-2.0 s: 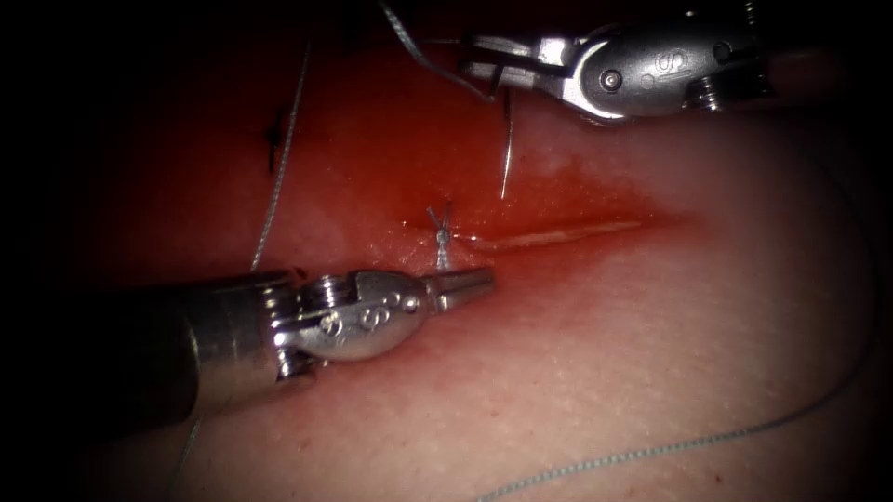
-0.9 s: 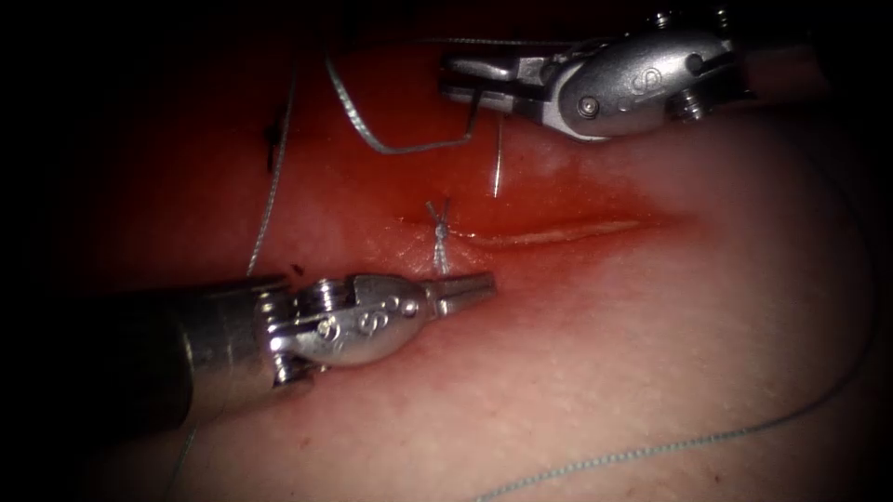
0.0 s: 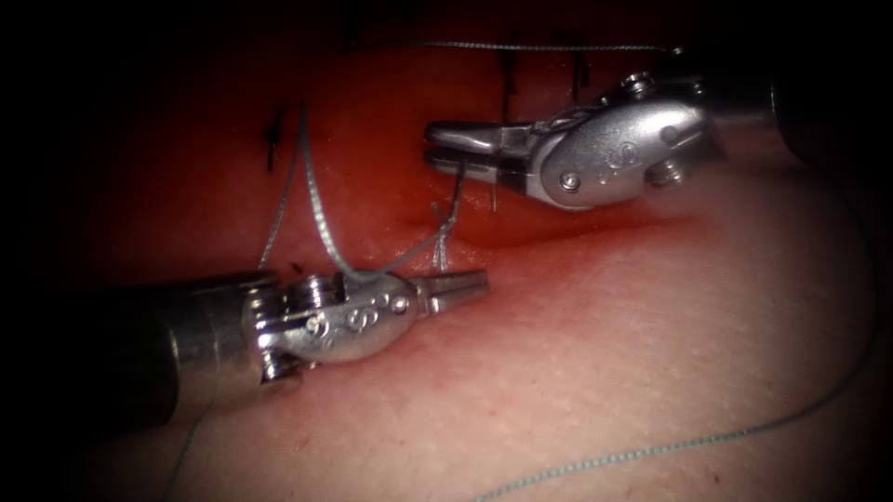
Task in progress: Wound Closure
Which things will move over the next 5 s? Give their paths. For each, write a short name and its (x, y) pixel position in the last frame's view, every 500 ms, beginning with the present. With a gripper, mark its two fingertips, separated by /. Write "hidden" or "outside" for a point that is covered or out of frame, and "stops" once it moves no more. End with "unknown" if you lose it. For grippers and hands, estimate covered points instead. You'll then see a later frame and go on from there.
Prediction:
curved metal suture needle: (481, 173) (483, 190) (487, 188) (485, 188) (479, 199) (473, 217) (468, 226) (468, 225) (470, 223) (464, 225) (457, 249)
grey-green braided suture thread: (498, 266) (502, 265) (508, 257) (511, 250) (511, 247) (511, 247) (507, 245) (505, 245) (505, 245) (508, 244) (516, 246)
left gripper: (484, 273)/(488, 289) (486, 266)/(490, 282) (478, 286)/(479, 299) (470, 296)/(469, 307) (456, 299)/(455, 311) (437, 303)/(437, 316) (426, 302)/(426, 316) stops
right gripper: (427, 132)/(426, 158) (433, 145)/(431, 172) (443, 116)/(440, 143) (449, 93)/(445, 118) (445, 107)/(441, 129) (436, 143)/(433, 163) (430, 153)/(428, 192) (449, 135)/(444, 198) (456, 103)/(437, 175) (430, 122)/(421, 149) (439, 157)/(433, 172)

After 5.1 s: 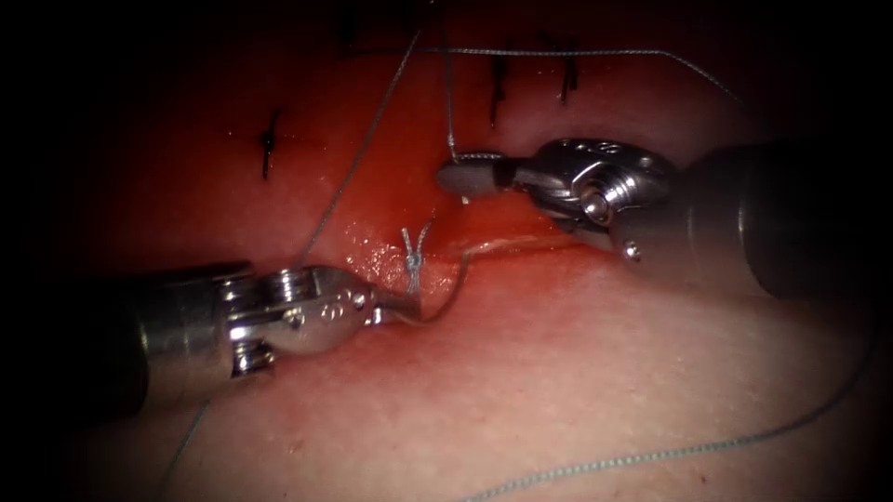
curved metal suture needle: (456, 255) (467, 227) (472, 223) (473, 220) (450, 257) (427, 294) (403, 88) (432, 93) (476, 165) (506, 189) (523, 183)
left gripper: (420, 303)/(420, 317) (402, 275)/(402, 289) (426, 269)/(423, 314) (476, 250)/(473, 319) (463, 289)/(458, 337) (451, 328)/(444, 354) (415, 95)/(419, 124) (456, 121)/(464, 149) (511, 218)/(518, 243) (540, 246)/(545, 268) (532, 252)/(537, 273)
right gripper: (442, 165)/(437, 179) (463, 124)/(448, 173) (554, 78)/(548, 120) (544, 95)/(539, 135) (538, 114)/(539, 165) (532, 134)/(540, 194) (539, 138)/(542, 178) (546, 123)/(548, 159) (526, 128)/(526, 164) (489, 156)/(483, 186) (483, 147)/(476, 172)

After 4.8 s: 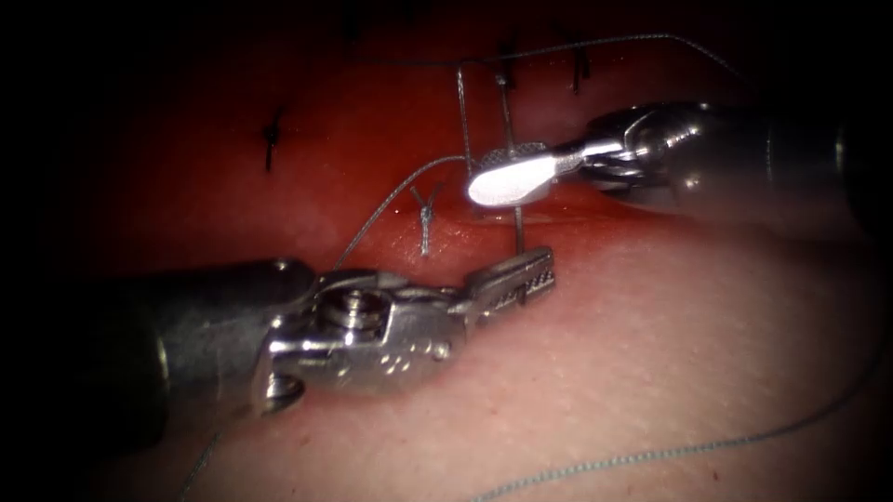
curved metal suture needle: (515, 197) (534, 162) (547, 141) (533, 173) (511, 162) (494, 156) (485, 176) (477, 204) (480, 200) (484, 197) (487, 194)
left gripper: (548, 255)/(554, 278) (507, 248)/(511, 267) (476, 238)/(476, 252) (483, 221)/(480, 230) (481, 232)/(471, 251) (475, 236)/(459, 266) (465, 237)/(453, 270) (452, 238)/(445, 275) (464, 286)/(462, 310) (470, 305)/(470, 323) (472, 305)/(473, 323)
right gripper: (476, 163)/(469, 192) (493, 122)/(487, 142) (502, 91)/(498, 105) (481, 100)/(478, 118) (469, 76)/(465, 95) (456, 72)/(450, 95) (442, 102)/(435, 129) (427, 141)/(421, 167) (436, 126)/(430, 152) (442, 115)/(436, 141) (445, 106)/(440, 132)

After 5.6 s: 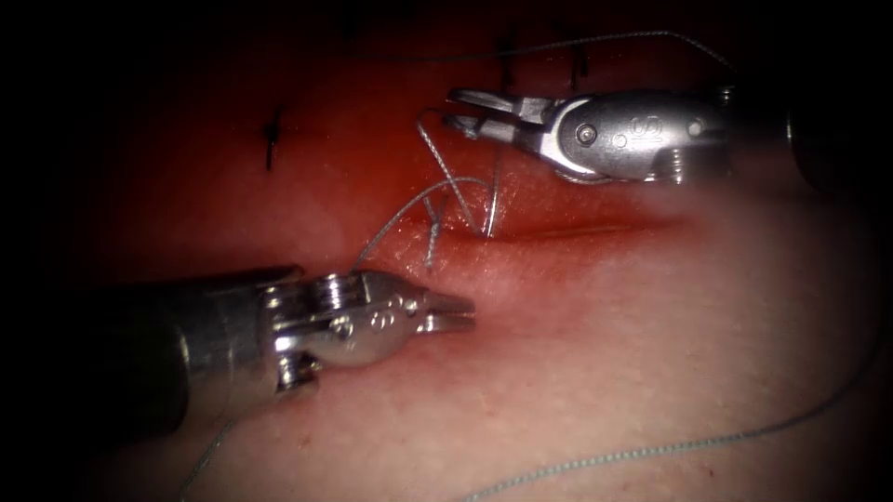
curved metal suture needle: (491, 191) (488, 189) (484, 188) (479, 187) (471, 194) (465, 202) (462, 211) (460, 228) (460, 249) (473, 233) (484, 199)
left gripper: (474, 304)/(476, 323) (474, 306)/(475, 325) (473, 309)/(473, 327) (468, 310)/(469, 329) (461, 313)/(463, 332) (458, 316)/(460, 334) (453, 317)/(453, 335) (442, 316)/(442, 335) (429, 315)/(429, 334) (434, 301)/(431, 332) (451, 247)/(449, 300)
right gripper: (449, 95)/(444, 121) (446, 91)/(441, 115) (442, 88)/(438, 109) (438, 87)/(434, 106) (428, 99)/(424, 118) (421, 113)/(417, 132) (417, 126)/(412, 146) (416, 158)/(413, 177) (419, 199)/(416, 218) (437, 192)/(438, 228) (482, 149)/(486, 183)

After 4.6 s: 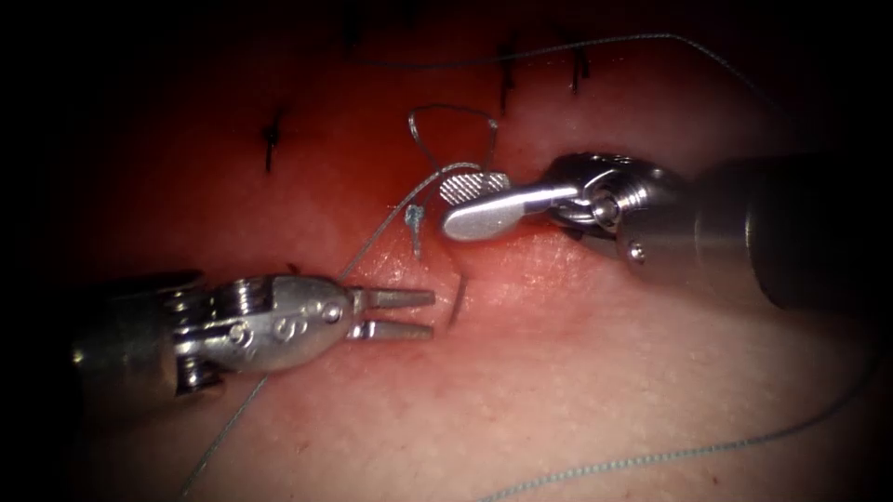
curved metal suture needle: (476, 227) (486, 192) (472, 217) (459, 242) (442, 275) (410, 337) (394, 378) (337, 412) (284, 419) (247, 372) (180, 349)
grey-green braided suture thread: (522, 254) (520, 255) (522, 257) (523, 259) (525, 262) (527, 266) (527, 269) (524, 272) (520, 272) (509, 276) (483, 260)
left gripper: (435, 297)/(433, 332) (455, 234)/(453, 291) (456, 258)/(451, 303) (457, 282)/(450, 315) (449, 313)/(438, 337) (403, 370)/(389, 399) (390, 422)/(377, 458) (338, 461)/(320, 494) (289, 466)/(273, 500) (263, 412)/(255, 456) (181, 385)/(176, 432)
right gripper: (441, 188)/(444, 229) (493, 139)/(497, 172) (511, 149)/(521, 188) (530, 159)/(545, 204) (543, 174)/(562, 230) (527, 209)/(553, 291) (472, 232)/(487, 308) (447, 245)/(455, 313) (465, 259)/(466, 293) (433, 350)/(431, 367) (381, 380)/(391, 452)

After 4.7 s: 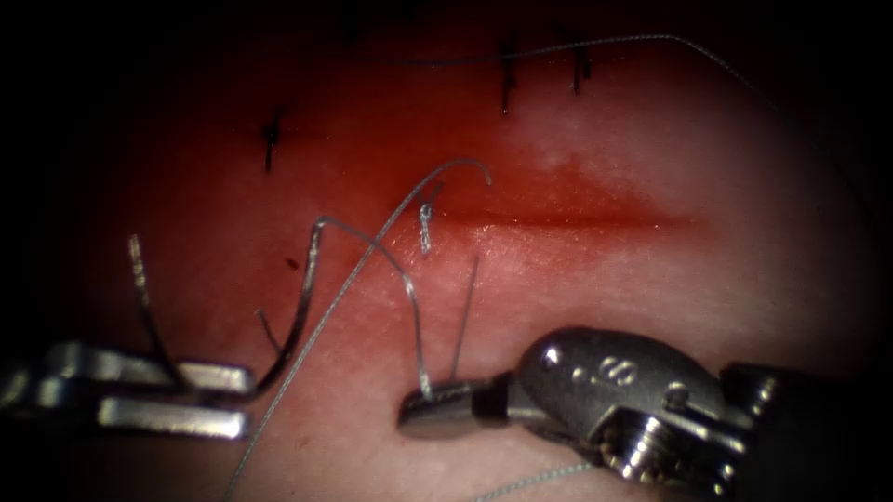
curved metal suture needle: (232, 343) (145, 353) (112, 329) (121, 290) (124, 275) (109, 236) (64, 207) (54, 191) (64, 191) stops
grey-green braided suture thread: (502, 279) (470, 247) (449, 245) (448, 237) (431, 231) (426, 251) (407, 254) (399, 249) (395, 244) (408, 254) (427, 269)
left gripper: (253, 379)/(248, 425) (134, 389)/(128, 436) (113, 368)/(110, 416) (134, 335)/(131, 378) (147, 304)/(144, 347) (133, 268)/(136, 306) (88, 241)/(97, 276) (88, 218)/(99, 251) (102, 216)/(114, 249) stops
right gripper: (403, 406)/(400, 424) (367, 363)/(385, 470) (448, 248)/(459, 344) (453, 230)/(452, 247) (452, 342)/(451, 361) (382, 445)/(402, 481) (442, 320)/(467, 407) (472, 218)/(490, 318) (444, 239)/(449, 272) outside outside

